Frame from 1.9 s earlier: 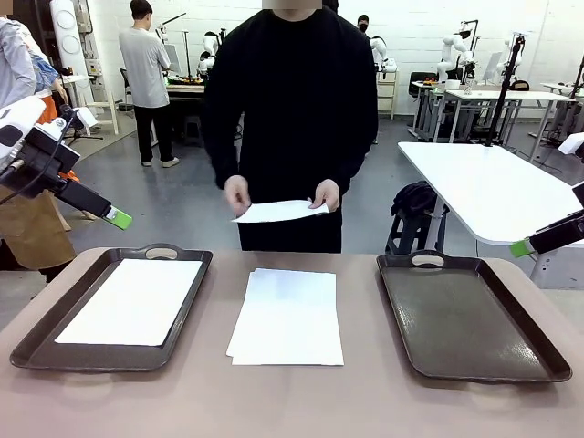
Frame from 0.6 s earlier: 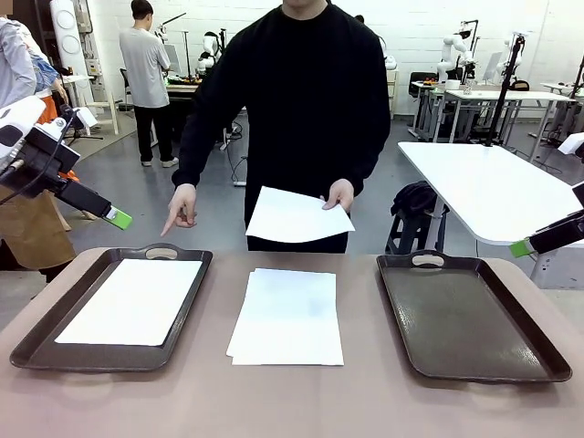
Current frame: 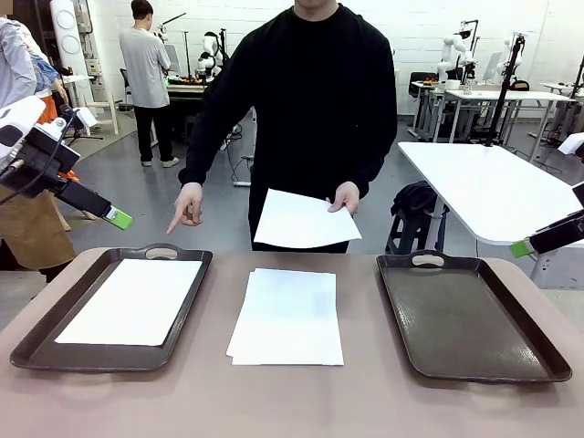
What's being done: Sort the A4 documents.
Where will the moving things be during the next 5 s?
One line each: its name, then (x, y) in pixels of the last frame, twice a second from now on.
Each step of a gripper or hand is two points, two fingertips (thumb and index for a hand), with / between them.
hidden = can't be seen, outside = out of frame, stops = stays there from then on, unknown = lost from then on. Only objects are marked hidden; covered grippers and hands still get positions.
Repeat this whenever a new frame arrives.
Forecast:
hand on the left: (196, 223)/(167, 234) (197, 223)/(169, 233) (199, 224)/(172, 235) (202, 225)/(176, 237) (204, 226)/(179, 238) stops
robot's left gripper: (127, 223)/(112, 215) (150, 205)/(134, 204) (214, 194)/(196, 206) (232, 190)/(216, 212) (255, 198)/(241, 222) (267, 204)/(256, 230) (274, 196)/(267, 226) (282, 197)/(278, 229) (288, 200)/(285, 227) (286, 216)/(284, 225) (286, 219)/(285, 223)

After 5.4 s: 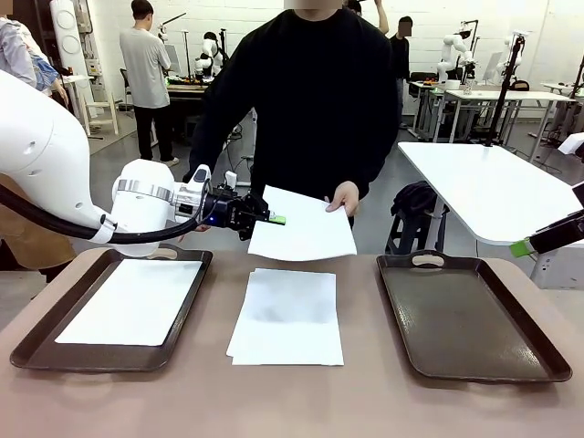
white A4 sheet: (301, 226) (291, 239) (287, 245) (286, 245) (287, 246) (257, 255) (198, 267) (175, 279) (151, 290) (133, 299) (126, 304)
hand on the right: (327, 211)/(345, 214) (335, 222)/(347, 226) (346, 236)/(353, 239) (347, 246)/(353, 248) stops
robot's left gripper: (286, 222)/(286, 222) (285, 222)/(285, 222) (285, 222)/(285, 222) (285, 222)/(285, 222) (285, 223)/(285, 224) (254, 225)/(254, 226) (198, 250)/(198, 250) (154, 256)/(154, 256) (141, 267)/(141, 267) (130, 278)/(130, 278) (115, 289)/(114, 289)

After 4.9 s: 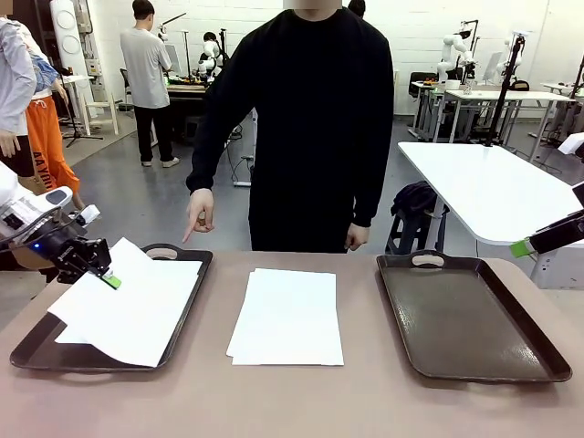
white A4 sheet: (125, 305) (129, 302) (133, 297) (130, 296) (122, 298) (115, 301) stops
hand on the left: (209, 228)/(183, 242) (209, 228)/(183, 242) (208, 228)/(182, 242) (208, 228)/(182, 242) (224, 230)/(207, 239) (241, 232)/(232, 236) (250, 237)/(243, 240) stops
robot's left gripper: (117, 288)/(117, 288) (118, 289)/(118, 290) (124, 284)/(124, 284) (122, 282)/(121, 282) (126, 279)/(112, 288) (123, 275)/(92, 291) (119, 274)/(84, 288) (126, 274)/(89, 283) (119, 273)/(80, 280) (114, 270)/(74, 276) (111, 267)/(70, 273)

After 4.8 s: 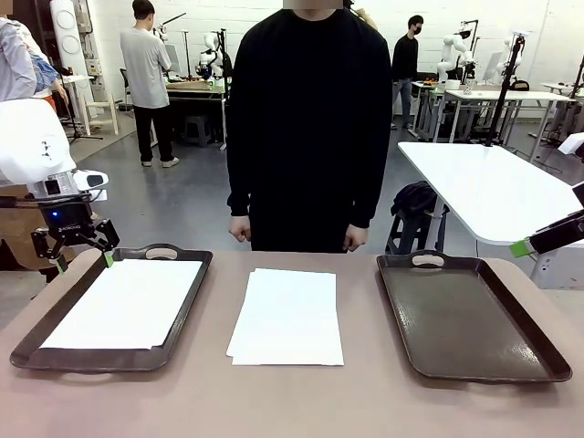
hand on the left: (250, 240)/(242, 242) (250, 240)/(242, 242) (250, 240)/(242, 242) (249, 240)/(241, 242) (249, 240)/(241, 242) (249, 240)/(241, 242) (248, 240)/(240, 242) (248, 241)/(239, 243) (247, 242)/(239, 244) (244, 245)/(234, 247) (264, 259)/(242, 265)
hand on the right: (343, 248)/(349, 251) (344, 248)/(350, 251) (344, 248)/(350, 251) (343, 248)/(350, 251) (343, 248)/(350, 251) (343, 248)/(349, 251) (343, 248)/(349, 251) (343, 248)/(349, 251) (343, 250)/(349, 252) (345, 251)/(352, 254) (328, 239)/(331, 243)
robot's left gripper: (109, 266)/(68, 272) (111, 268)/(71, 274) (111, 267)/(70, 273) (111, 267)/(70, 273) (115, 265)/(74, 269) (144, 212)/(106, 204) (155, 225)/(128, 213) (115, 224)/(101, 209) (116, 222)/(106, 215) (123, 225)/(116, 215) (121, 224)/(114, 214)

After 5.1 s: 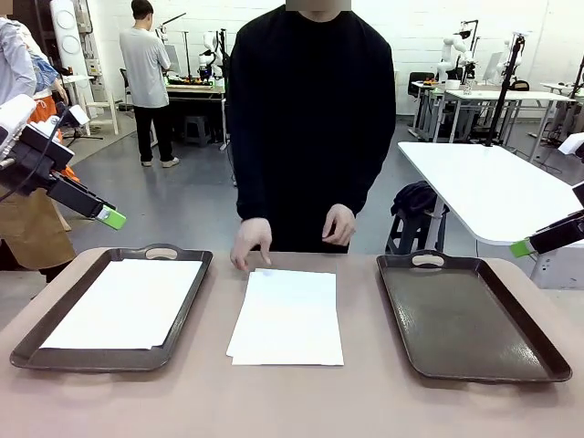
white A4 sheet: (291, 318) (291, 318) (290, 318) (291, 318) (291, 289) (280, 232) (275, 224) (279, 224) (286, 219) (272, 216) (261, 230)
hand on the left: (269, 263)/(245, 269) (270, 271)/(246, 275) (270, 278)/(247, 280) (269, 277)/(249, 278) (262, 257)/(247, 260) (250, 220)/(236, 221) (254, 210)/(241, 214) (259, 205)/(248, 211) (265, 204)/(254, 208) (249, 203)/(239, 203) (242, 209)/(230, 209)
hand on the right: (324, 236)/(326, 241) (320, 243)/(324, 254) (318, 250)/(323, 265) (317, 254)/(322, 266) (312, 243)/(319, 252) (303, 220)/(314, 224) (308, 214)/(320, 216) (314, 210)/(325, 212) (334, 212)/(348, 218) (389, 227)/(414, 243) (409, 237)/(439, 249)

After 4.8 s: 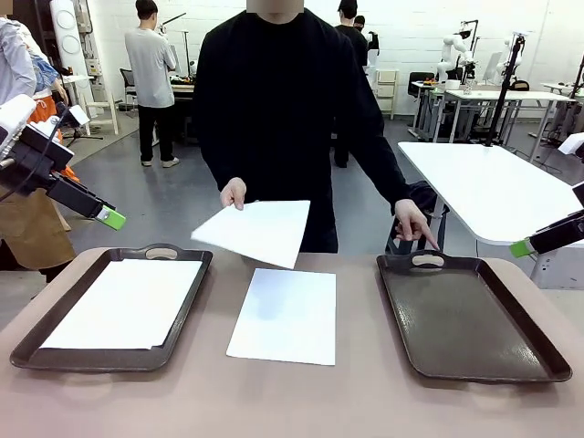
white A4 sheet: (259, 230) (264, 229) (277, 226) (279, 223) (278, 224) (278, 225) (282, 225) (284, 224) (286, 225) (287, 228) (287, 233)
hand on the left: (240, 209)/(229, 209) (245, 209)/(233, 210) (258, 203)/(246, 204) (261, 202)/(249, 203) (260, 202)/(248, 203) (260, 202)/(248, 203) (262, 202)/(250, 204) (264, 202)/(251, 204) stops
hand on the right: (408, 238)/(438, 250) (412, 236)/(441, 248) (416, 237)/(444, 249) (417, 237)/(445, 251) (419, 239)/(447, 253) stops
robot's right gripper: (541, 238)/(516, 251) (541, 238)/(516, 251) (541, 238)/(516, 251) (532, 241)/(508, 252) (463, 224)/(449, 217) (395, 232)/(387, 210) (366, 227)/(361, 200) (344, 234)/(341, 205) (325, 236)/(322, 207) (316, 230)/(315, 201) (313, 237)/(313, 211)

